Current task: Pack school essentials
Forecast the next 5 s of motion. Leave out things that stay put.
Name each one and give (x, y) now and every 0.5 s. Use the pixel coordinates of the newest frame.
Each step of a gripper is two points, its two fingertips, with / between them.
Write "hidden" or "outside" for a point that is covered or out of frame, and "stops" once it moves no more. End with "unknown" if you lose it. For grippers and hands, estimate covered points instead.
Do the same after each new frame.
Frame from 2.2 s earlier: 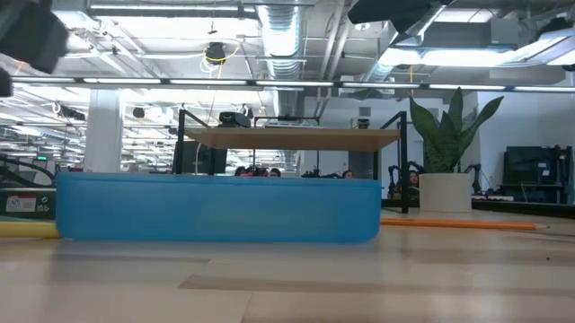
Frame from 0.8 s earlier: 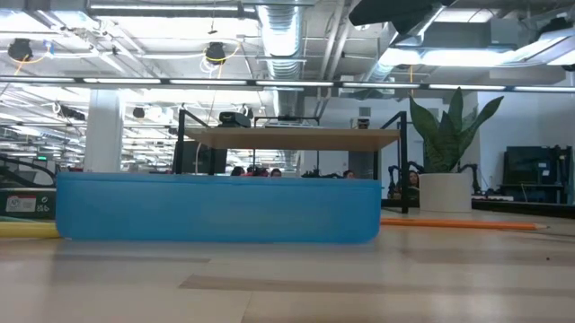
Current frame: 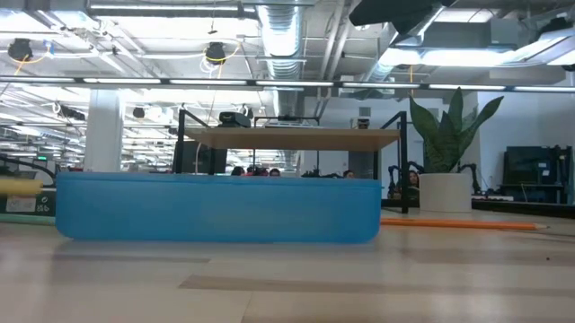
yellow pen: (16, 187) (128, 82) (200, 153) (208, 218) stops
robot's left gripper: outside (84, 101)/(83, 101) (152, 176)/(151, 176) (159, 177)/(144, 172) outside outside outside outside outside outside outside
robot's right gripper: (355, 16)/(354, 16) (353, 17)/(353, 18) (360, 24)/(359, 24) (359, 24)/(359, 25) (366, 24)/(365, 25) (363, 22)/(363, 22) (360, 52)/(359, 52) (352, 68)/(352, 69) stops

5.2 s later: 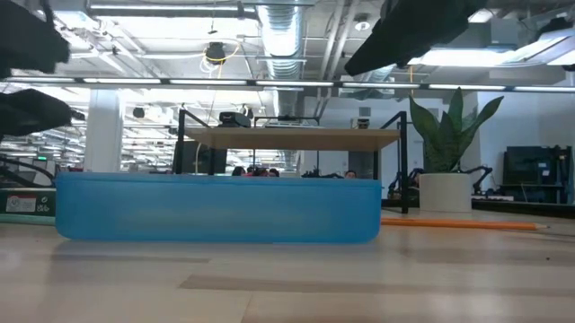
small blue sharpener: hidden hidden hidden hidden hidden hidden hidden hidden hidden (203, 129) (163, 203)
robot's left gripper: outside outside outside outside outside outside outside outside (85, 114)/(82, 114) (209, 137)/(205, 136) (209, 146)/(197, 149)

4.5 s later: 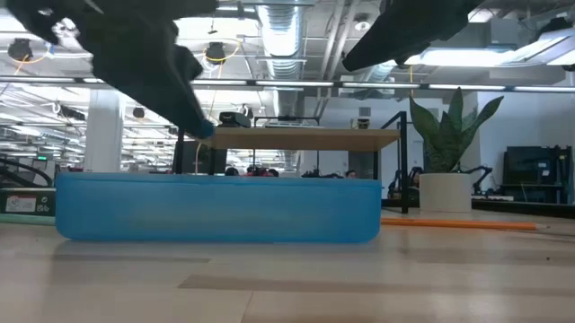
small blue sharpener: (203, 129) (163, 203) (147, 232) stops
orange pencil: (458, 223) (458, 223) (458, 223) (458, 223) (456, 223) (454, 223) (465, 223) (485, 223) (509, 227) (506, 228) (512, 231)
robot's left gripper: (209, 137)/(205, 136) (209, 146)/(197, 149) (211, 118)/(204, 116) outside outside outside outside (191, 6)/outside (191, 7)/outside (191, 9)/(187, 1) (191, 14)/(187, 6)
robot's right gripper: (349, 61)/(348, 62) (353, 68)/(352, 68) (441, 150)/(438, 151) (374, 148)/(373, 150) (371, 223)/(366, 219) (378, 242)/(376, 239) (386, 242)/(386, 241) (398, 202)/(397, 202) (420, 179)/(418, 180) (466, 236)/(441, 231) (461, 249)/(448, 245)

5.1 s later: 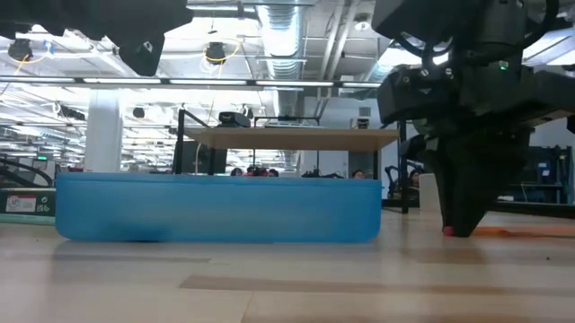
orange pencil: (514, 231) (510, 231) (496, 226) (476, 224) (476, 224) (476, 221) (468, 220) (460, 219) (453, 218) (450, 216) (438, 209)
robot's right gripper: (458, 248)/(449, 245) (448, 245)/(446, 245) (426, 220)/(426, 220) (454, 214)/(451, 213) (514, 188)/(509, 188) (550, 225)/(533, 218) (544, 229)/(527, 221) (526, 228)/(514, 221) (517, 229)/(508, 224) (524, 232)/(523, 232) (503, 209)/(502, 209)

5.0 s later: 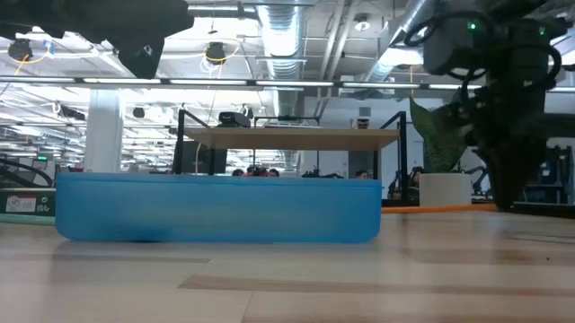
yellow pen: (208, 218) (208, 218) (208, 218) (208, 218) (208, 218) (208, 218) (208, 218) (208, 218) (208, 218) (206, 217) (192, 212)
small blue sharpener: (147, 232) (147, 232) (147, 232) (147, 232) (147, 232) (147, 232) (147, 232) (147, 232) (147, 232) (145, 231) (131, 223)
orange pencil: (438, 209) (446, 222) (443, 222) (445, 222) (447, 222) (464, 220) (488, 225) stops
blue translucent pencil case: (218, 208) (218, 208) (218, 208) (218, 208) (218, 208) (218, 208) (218, 208) (218, 208) (218, 208) (215, 207) (198, 202)
robot's left gripper: (192, 19)/(188, 12) (192, 19)/(188, 12) (191, 19)/(186, 11) (190, 22)/(186, 15) (190, 23)/(186, 15) (190, 23)/(186, 15) (190, 22)/(186, 15) (214, 49)/(210, 43) (370, 109)/(372, 103) (431, 192)/(444, 197) (398, 213)/(406, 223)
robot's right gripper: (503, 209)/(502, 209) (485, 183)/(485, 183) (396, 153)/(395, 155) (357, 206)/(359, 203) (366, 235)/(367, 232) (382, 226)/(382, 225) (383, 175)/(383, 175) (455, 159)/(454, 159) outside/(573, 202) outside outside

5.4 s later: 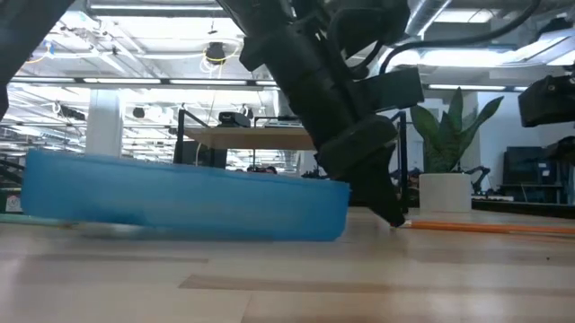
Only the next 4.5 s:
small blue sharpener: (120, 217) (118, 226) (117, 232) stops
orange pencil: (489, 227) (489, 227) (490, 227) (491, 228) (491, 228) (483, 215) (455, 195) (372, 136) (231, 196) (192, 218)
robot's left gripper: (390, 216)/(397, 226) (405, 185)/(412, 191) (403, 226)/(408, 235) (397, 244)/(399, 248) (397, 243)/(397, 243) (395, 202)/(395, 202) (358, 178)/(358, 178) (299, 87)/(299, 87) (142, 74)/(142, 74) (106, 131)/(100, 130)
robot's right gripper: outside outside outside outside outside outside outside outside outside (545, 179)/(533, 179)

